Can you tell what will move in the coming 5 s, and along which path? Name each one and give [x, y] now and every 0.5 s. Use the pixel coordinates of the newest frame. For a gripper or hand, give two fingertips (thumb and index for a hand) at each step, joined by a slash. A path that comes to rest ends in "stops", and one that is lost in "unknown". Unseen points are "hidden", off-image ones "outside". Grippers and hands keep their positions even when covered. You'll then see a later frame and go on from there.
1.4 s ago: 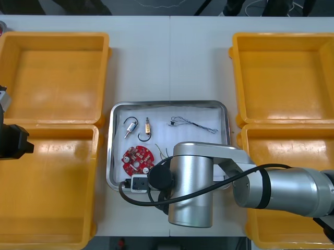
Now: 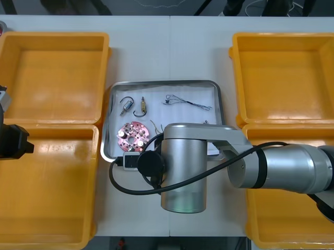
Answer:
metal tray of electronic parts: [163, 120] [168, 105] [171, 90] [169, 76] [169, 61] [166, 48] [168, 45] stops
robot's right gripper: [164, 162]/[164, 157] [169, 143]/[169, 138] [170, 127]/[170, 123] [168, 108]/[168, 104] [165, 93]/[166, 90] [164, 81]/[164, 78] [166, 79]/[167, 70] [165, 85]/[166, 69] [180, 103]/[187, 86] [200, 110]/[215, 96] [255, 124]/[273, 115]

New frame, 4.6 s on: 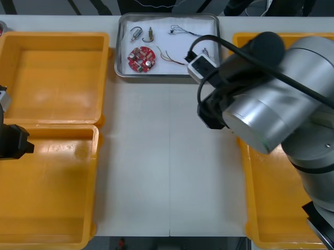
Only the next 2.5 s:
human hand: outside outside outside [172, 5]/[172, 12] [177, 12]/[172, 12] [182, 19]/[172, 11]
robot's right gripper: [207, 111]/[223, 97] [268, 126]/[287, 119] [302, 140]/[323, 137] [308, 161]/[328, 160] [309, 162]/[330, 163] [310, 167]/[331, 169]

